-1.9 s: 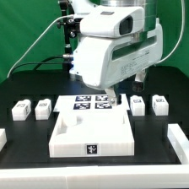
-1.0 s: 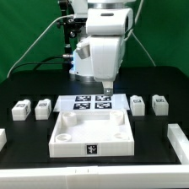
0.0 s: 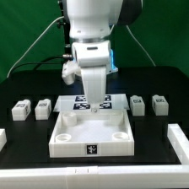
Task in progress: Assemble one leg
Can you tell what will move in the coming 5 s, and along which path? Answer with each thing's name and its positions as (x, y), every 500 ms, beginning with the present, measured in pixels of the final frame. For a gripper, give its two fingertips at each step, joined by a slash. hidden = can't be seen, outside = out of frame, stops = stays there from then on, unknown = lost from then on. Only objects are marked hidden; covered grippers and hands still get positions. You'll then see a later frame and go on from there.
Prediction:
white square tabletop: (92, 133) (92, 133) (94, 134) (96, 136) (115, 142) (132, 149) (137, 148) stops
gripper: (95, 111)/(93, 100) (91, 121)/(90, 110) (90, 116)/(90, 115) (90, 116)/(90, 115) (107, 123)/(107, 122) (121, 129)/(121, 127) (127, 127)/(127, 126) (127, 129)/(126, 125) (127, 135)/(125, 120) (127, 135)/(124, 119) (133, 114)/(137, 101)

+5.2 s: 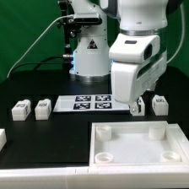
white table leg with tags: (160, 105) (160, 105) (160, 105) (160, 105) (160, 105) (160, 105) (160, 105) (161, 105) (162, 105) (163, 96) (153, 71)
gripper: (137, 112)/(148, 100) (142, 110)/(167, 102) (155, 104)/(182, 99) (159, 99)/(185, 95) (158, 100)/(184, 96) (156, 101)/(181, 99) (153, 107)/(177, 104) (157, 106)/(172, 105) (159, 106)/(170, 105) (160, 102)/(171, 100) (149, 74)/(163, 72)

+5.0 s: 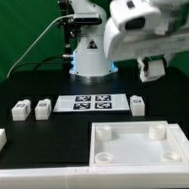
white table leg with tags: (153, 71) (154, 64) (160, 77) (167, 90) (169, 104) (168, 118) (168, 128) (172, 133) (173, 136) stops
gripper: (149, 74)/(163, 72) (147, 59)/(162, 57) (148, 61)/(162, 59) (161, 85)/(177, 82) (159, 88)/(176, 85) (154, 109)/(171, 105) (158, 119)/(174, 115) (165, 123)/(181, 119) (164, 127)/(180, 123) (164, 127)/(180, 124) (155, 129)/(187, 122)

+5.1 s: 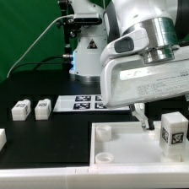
gripper: (154, 129)/(187, 122) (154, 130)/outside (156, 117)/outside (160, 120)/outside (159, 130)/outside (169, 126)/(187, 122) (165, 124)/(184, 126) (166, 122)/(178, 127) (161, 122)/outside (157, 128)/outside (148, 136)/(184, 125)

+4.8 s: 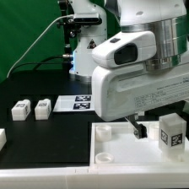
white table leg with tags: (172, 138) (171, 138) (169, 138) (170, 139) (174, 139) stops
gripper: (146, 136)/(184, 125) (160, 132)/(178, 129) (157, 129)/(175, 131) (160, 126)/(169, 133) (160, 122)/(186, 135) (161, 126)/outside (155, 130)/outside (164, 128)/(184, 129) (168, 125)/(178, 131) (176, 123)/(182, 131) (158, 125)/outside

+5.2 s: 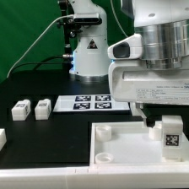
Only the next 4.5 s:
gripper: (156, 126)/outside (156, 130)/outside (164, 129)/(182, 132) (171, 128)/(176, 135) (174, 126)/(178, 139) (156, 131)/(187, 139) (157, 130)/outside (166, 130)/(183, 133) (173, 129)/(177, 137) (168, 127)/(182, 141)

